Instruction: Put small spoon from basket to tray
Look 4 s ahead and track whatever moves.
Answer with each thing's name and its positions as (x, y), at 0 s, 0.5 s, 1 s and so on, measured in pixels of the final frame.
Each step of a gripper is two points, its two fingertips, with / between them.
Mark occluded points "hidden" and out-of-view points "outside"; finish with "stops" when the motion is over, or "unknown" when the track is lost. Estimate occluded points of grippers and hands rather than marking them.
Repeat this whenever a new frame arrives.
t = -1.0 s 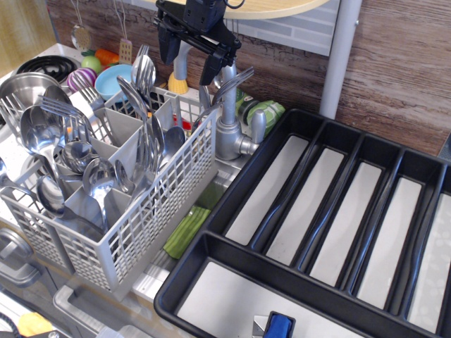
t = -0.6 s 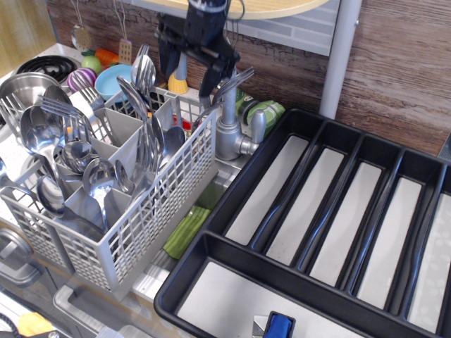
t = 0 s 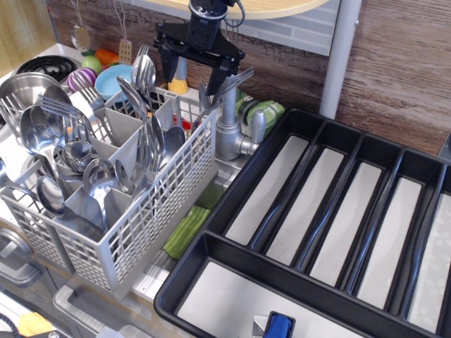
small metal spoon: (195, 130) (193, 129) (199, 121) (219, 101) (239, 82) (256, 79) (260, 138) (262, 169) (266, 175)
black robot gripper: (168, 82)/(211, 95) (175, 95)/(209, 103) (198, 89)/(215, 93) (232, 63)/(247, 66) (266, 38)/(279, 39) (293, 29)/(305, 30) (290, 92)/(302, 92) (282, 130)/(293, 128) (273, 142)/(286, 137)

